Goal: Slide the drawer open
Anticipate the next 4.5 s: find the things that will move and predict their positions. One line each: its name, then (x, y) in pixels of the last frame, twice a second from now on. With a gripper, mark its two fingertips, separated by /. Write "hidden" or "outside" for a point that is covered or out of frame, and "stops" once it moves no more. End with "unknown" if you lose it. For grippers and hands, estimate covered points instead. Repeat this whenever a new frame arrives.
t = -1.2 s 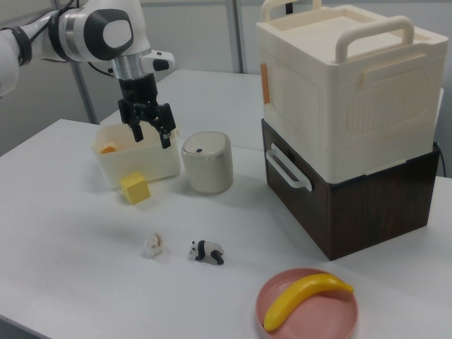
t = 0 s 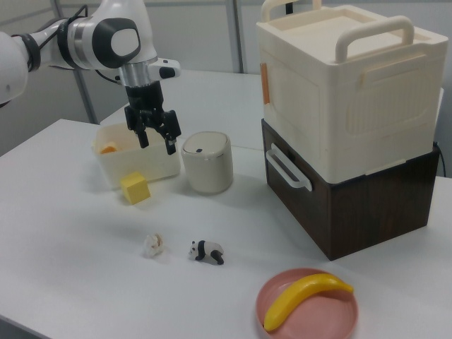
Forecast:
wooden drawer with white handle: (295, 169) (295, 169) (295, 169) (295, 169) (295, 169) (295, 169) (295, 169) (286, 176) (279, 182) (273, 185)
gripper: (173, 154)/(148, 149) (181, 153)/(152, 149) (208, 148)/(176, 152) (242, 143)/(215, 153) (270, 149)/(245, 163) (287, 160)/(267, 172) (282, 167)/(276, 171) (265, 172)/(259, 176) (229, 185)/(224, 188) (225, 177)/(199, 189)

